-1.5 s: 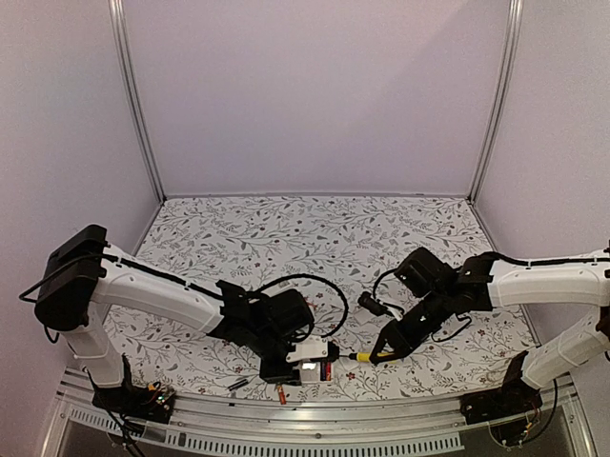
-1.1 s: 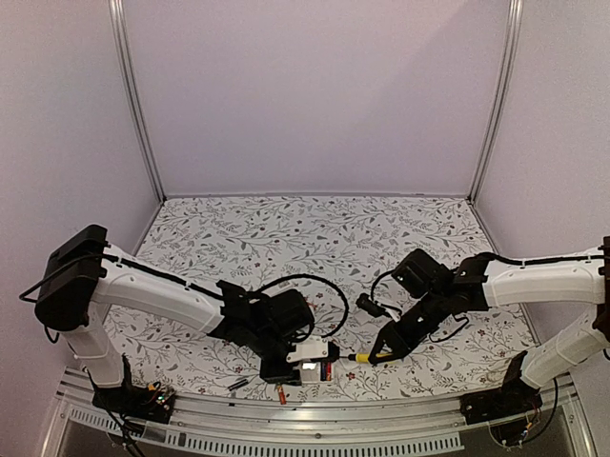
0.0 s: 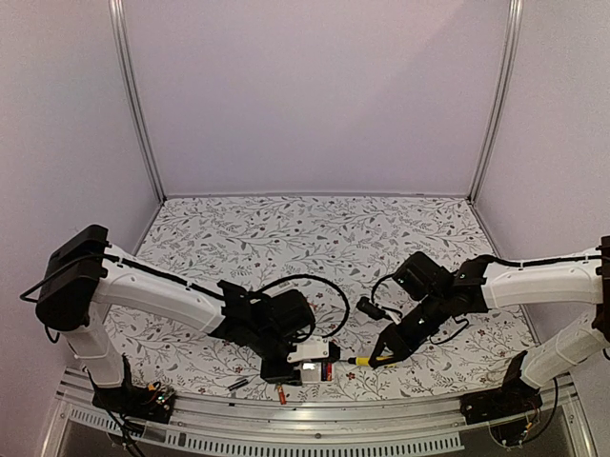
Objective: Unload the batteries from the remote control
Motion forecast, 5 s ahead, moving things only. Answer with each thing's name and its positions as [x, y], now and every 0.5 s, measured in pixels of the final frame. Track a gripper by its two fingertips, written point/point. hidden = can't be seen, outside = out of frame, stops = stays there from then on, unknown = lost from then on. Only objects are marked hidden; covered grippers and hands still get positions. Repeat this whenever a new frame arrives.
yellow-handled screwdriver: [366, 361] [366, 361] [366, 361] [367, 357] [368, 350] [368, 336] [362, 322] [349, 309] [345, 304] [342, 302] [335, 286]
white remote with batteries: [300, 368] [300, 368] [301, 368] [302, 367] [303, 363] [302, 353] [302, 347] stops
robot's left gripper: [300, 363]/[299, 384] [300, 363]/[299, 384] [300, 362]/[299, 384] [300, 362]/[299, 383] [306, 348]/[306, 380] [280, 322]/[287, 354] [272, 261]/[299, 282] [298, 282]/[308, 279] [307, 285]/[309, 282] [307, 288]/[307, 288] [288, 267]/[288, 267]
robot's right gripper: [372, 363]/[375, 361] [372, 363]/[375, 361] [372, 367]/[375, 366] [377, 377]/[380, 376] [376, 352]/[379, 351] [378, 337]/[381, 336] [371, 331]/[373, 330] [360, 314]/[360, 313] [357, 311]/[357, 310] [356, 310]/[355, 308] [357, 284]/[358, 286]

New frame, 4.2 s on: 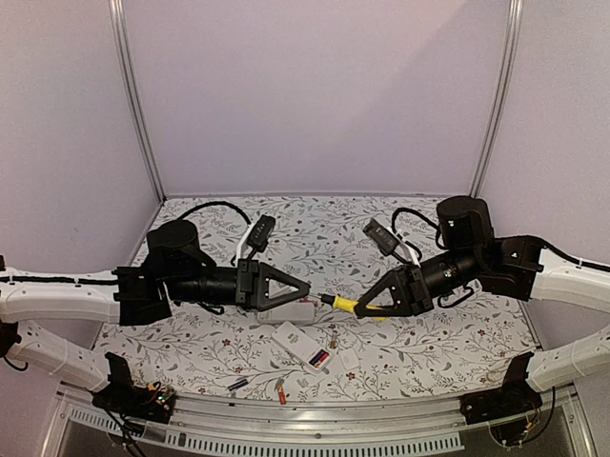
yellow-handled screwdriver: [345, 304] [339, 300] [331, 274] [330, 273] [349, 291] [368, 331] [367, 341] [361, 340] [359, 338] stops
robot's left gripper: [307, 289]/[308, 288] [301, 285]/[301, 285] [287, 265]/[287, 265] [286, 264]/[286, 264] [288, 283]/[297, 276] [271, 320]/[296, 319] [271, 327]/[297, 336] [274, 328]/[295, 339] stops
robot's right gripper: [357, 311]/[356, 310] [353, 298]/[355, 293] [348, 276]/[348, 279] [339, 274]/[339, 275] [353, 285]/[355, 286] [373, 338]/[377, 337] [368, 341]/[372, 339] [363, 338]/[367, 336] stops

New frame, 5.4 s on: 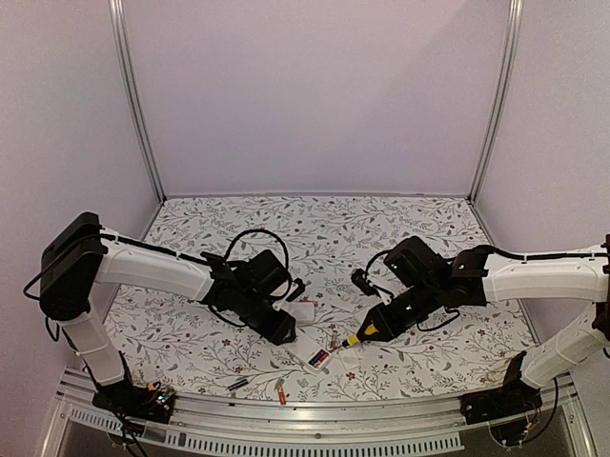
robot's left gripper: [277, 329]/[293, 338] [278, 328]/[293, 338] [279, 327]/[293, 337] [279, 327]/[294, 337] [281, 327]/[296, 337] [283, 326]/[298, 336] [286, 323]/[300, 332] [290, 322]/[304, 330] [279, 325]/[303, 337] [263, 340]/[290, 335] [270, 345]/[292, 339]
robot's right gripper: [360, 336]/[364, 334] [360, 333]/[364, 331] [359, 333]/[363, 331] [361, 337]/[364, 335] [361, 336]/[365, 334] [360, 337]/[363, 335] [355, 337]/[359, 336] [351, 343]/[355, 342] [357, 333]/[360, 333] [356, 340]/[361, 339] [353, 340]/[358, 339]

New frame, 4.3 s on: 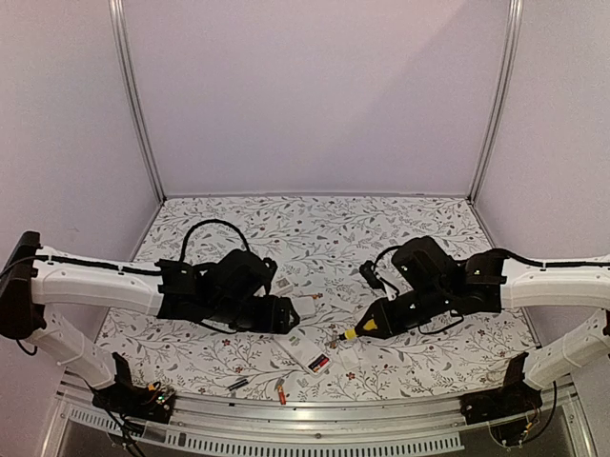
yellow-handled screwdriver: [355, 331] [352, 336] [350, 341] [349, 343] [349, 345] [347, 346] stops
robot's left gripper: [269, 321]/[298, 321] [268, 344]/[291, 338] [272, 349]/[292, 343] [273, 350]/[292, 345] [274, 351]/[292, 347] [274, 352]/[293, 348] [273, 353]/[291, 347] [279, 346]/[291, 340] [285, 346]/[293, 342] stops
robot's right gripper: [357, 332]/[362, 331] [354, 341]/[359, 339] [352, 342]/[357, 340] [352, 343]/[356, 341] [352, 345]/[357, 343] [350, 345]/[355, 343] [348, 346]/[353, 343] [345, 347]/[350, 345] [343, 350]/[347, 349] [340, 342]/[344, 342] [342, 340]/[347, 339]

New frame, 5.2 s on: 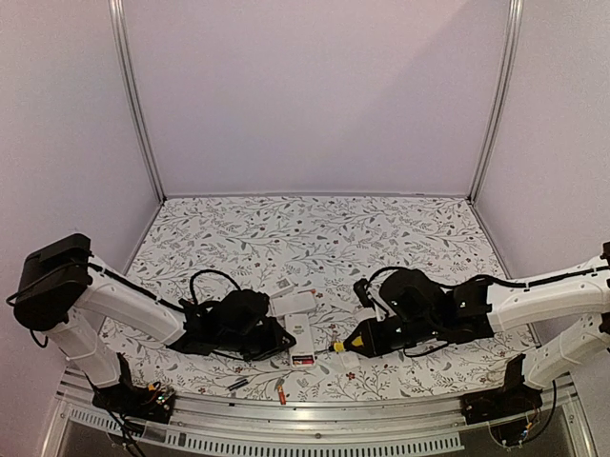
yellow-handled screwdriver: [343, 346] [342, 345] [340, 345] [339, 346] [335, 347] [333, 346] [328, 347] [329, 349] [329, 348] [335, 335] [341, 322]
white remote with batteries: [300, 341] [300, 341] [300, 341] [301, 341] [301, 341] [302, 341] [303, 341] [307, 344] [310, 346] stops
robot's left gripper: [288, 346]/[294, 343] [289, 346]/[294, 344] [289, 347]/[294, 345] [289, 348]/[296, 346] [290, 347]/[296, 346] [291, 347]/[297, 345] [292, 346]/[298, 345] [294, 345]/[300, 344] [297, 342]/[303, 342] [298, 344]/[304, 344] [282, 323]/[301, 325]
robot's right gripper: [346, 345]/[350, 344] [344, 346]/[349, 345] [343, 345]/[347, 344] [343, 345]/[348, 342] [339, 348]/[342, 345] [339, 347]/[342, 343] [332, 349]/[335, 344] [332, 355]/[335, 351] [331, 356]/[334, 354] [329, 349]/[331, 348] [346, 326]/[348, 324]

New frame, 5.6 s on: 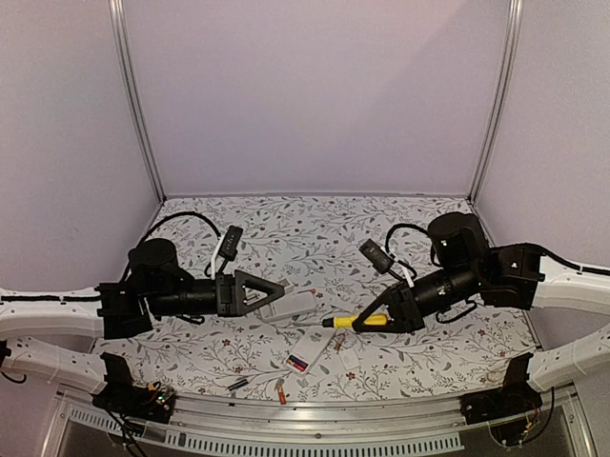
yellow-handled screwdriver: [347, 322] [335, 315] [330, 312] [326, 300] [326, 299] [326, 300] [355, 295] [366, 300] [377, 305] [379, 314] [362, 332]
white remote with batteries: [311, 348] [311, 348] [311, 348] [311, 348] [311, 348] [311, 348] [311, 348] [313, 348] [316, 349] [320, 352] [325, 359]
small orange battery: [339, 343] [339, 343] [339, 343] [339, 343] [339, 343] [339, 343] [339, 343] [340, 343] [341, 343] [345, 347] [355, 357]
robot's left gripper: [275, 293]/[283, 290] [293, 316]/[292, 317] [291, 316]/[291, 316] [287, 307]/[287, 307] [288, 305]/[288, 305] [288, 306]/[288, 306] [275, 332]/[293, 337] [281, 358]/[308, 372] [291, 359]/[313, 374] [296, 362]/[308, 379] [299, 360]/[305, 379]
robot's right gripper: [355, 327]/[356, 325] [342, 320]/[343, 319] [337, 316]/[338, 315] [333, 288]/[342, 289] [310, 294]/[314, 295] [313, 297]/[314, 298] [351, 289]/[354, 290] [370, 303]/[374, 304] [378, 304]/[381, 304] [380, 308]/[384, 308] [368, 338]/[372, 338]

